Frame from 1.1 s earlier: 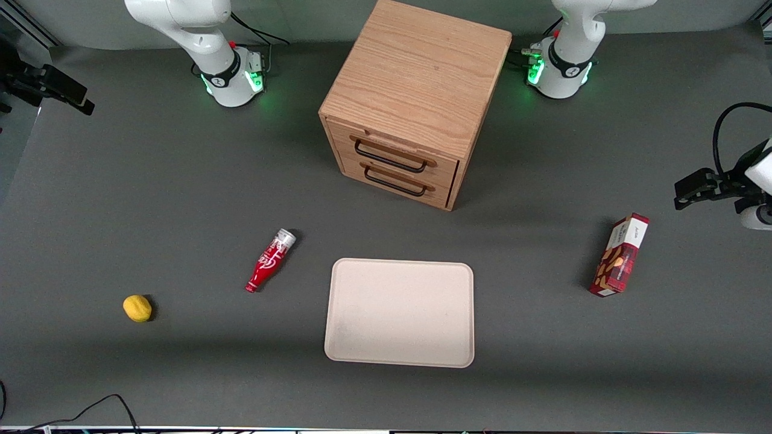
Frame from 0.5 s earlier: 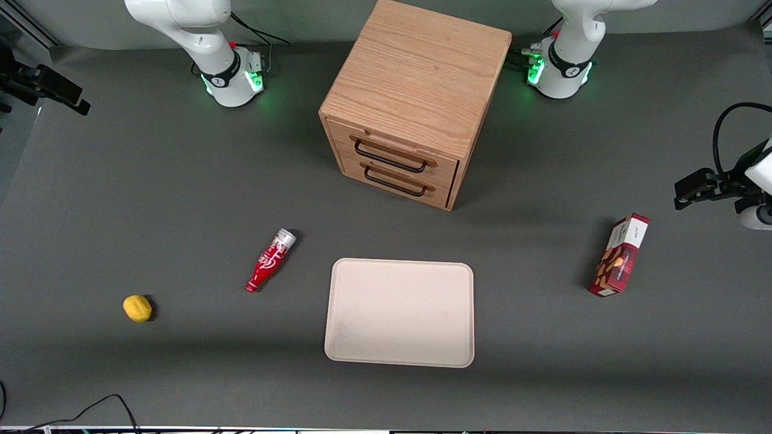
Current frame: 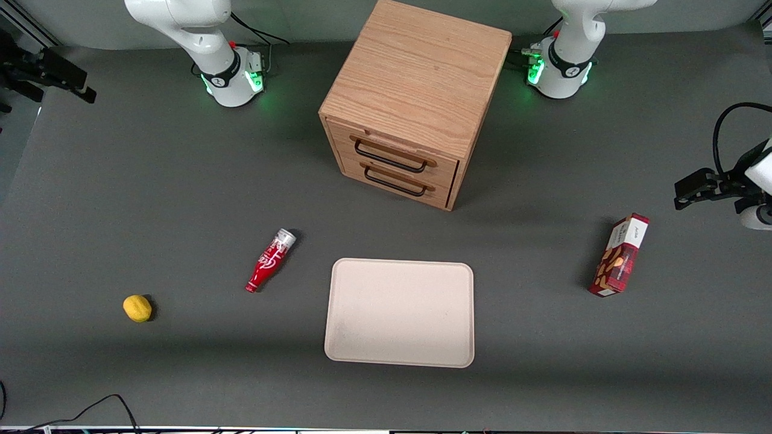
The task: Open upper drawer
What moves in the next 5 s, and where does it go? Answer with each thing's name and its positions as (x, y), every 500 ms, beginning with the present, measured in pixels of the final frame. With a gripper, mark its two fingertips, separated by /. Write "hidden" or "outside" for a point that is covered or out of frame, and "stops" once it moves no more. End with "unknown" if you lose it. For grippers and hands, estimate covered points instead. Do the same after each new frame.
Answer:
wooden upper drawer with black handle: (409, 106) (409, 106) (409, 106) (409, 106) (409, 106) (409, 106) (409, 106) (409, 106) (407, 111) (399, 131) (390, 152)
gripper: (44, 98)/(92, 100) (147, 103)/(188, 73) (262, 146)/(281, 103) (335, 188)/(353, 149) (361, 201)/(380, 167) (376, 190)/(395, 156) (377, 186)/(395, 153) (372, 189)/(390, 157) (372, 192)/(390, 160) (355, 221)/(376, 190) (344, 242)/(366, 213)

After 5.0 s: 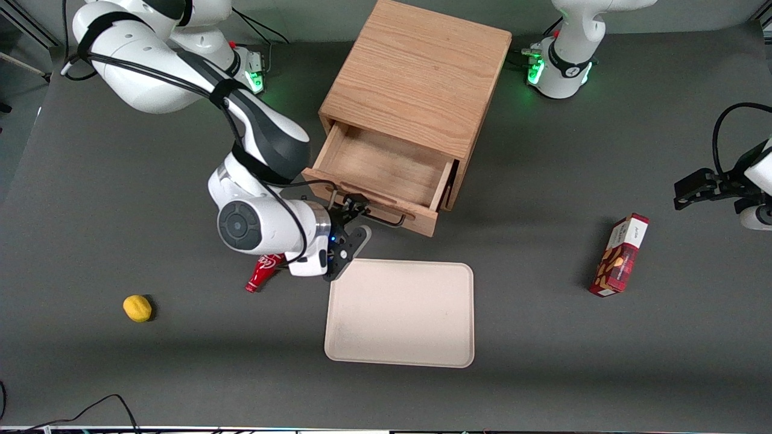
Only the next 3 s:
wooden upper drawer with black handle: (391, 151) (384, 171) (376, 189) (373, 196) stops
gripper: (344, 241)/(367, 212) (335, 262)/(358, 233) (322, 278)/(346, 249) (316, 283)/(340, 253) (252, 250)/(286, 214) (113, 181)/(165, 173) (73, 133)/(117, 141)

